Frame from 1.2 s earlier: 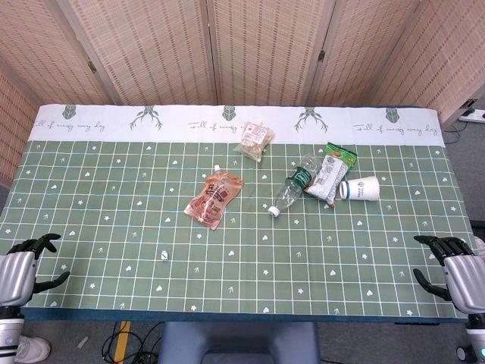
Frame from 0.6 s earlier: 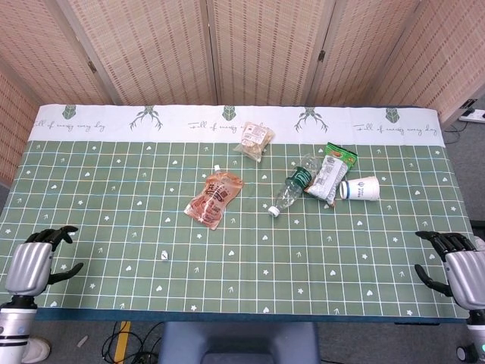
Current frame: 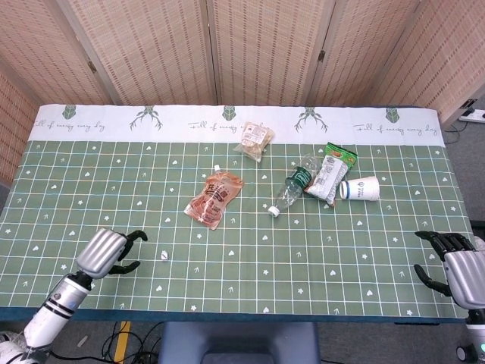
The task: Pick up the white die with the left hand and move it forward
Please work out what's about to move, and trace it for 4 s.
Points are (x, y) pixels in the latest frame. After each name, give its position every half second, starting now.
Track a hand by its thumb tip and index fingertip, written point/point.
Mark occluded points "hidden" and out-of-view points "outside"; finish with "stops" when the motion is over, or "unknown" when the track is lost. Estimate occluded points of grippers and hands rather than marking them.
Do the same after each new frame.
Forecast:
small white die: (164, 256) (164, 256) (164, 256) (164, 255) (164, 252) (169, 247) (182, 217) (187, 195) (186, 188)
left robot hand: (139, 262)/(145, 239) (161, 268)/(169, 246) (167, 264)/(172, 247) (166, 260)/(170, 249) (165, 257)/(167, 248) (170, 252)/(172, 244) (172, 226)/(169, 195) (146, 221)/(138, 176) (102, 237)/(92, 195)
right robot hand: (416, 265)/(415, 233) (418, 266)/(418, 234) (420, 266)/(419, 233) (422, 266)/(421, 234) (423, 267)/(422, 235) (424, 268)/(425, 235) (427, 269)/(428, 236) (426, 268)/(427, 235) (422, 265)/(421, 234)

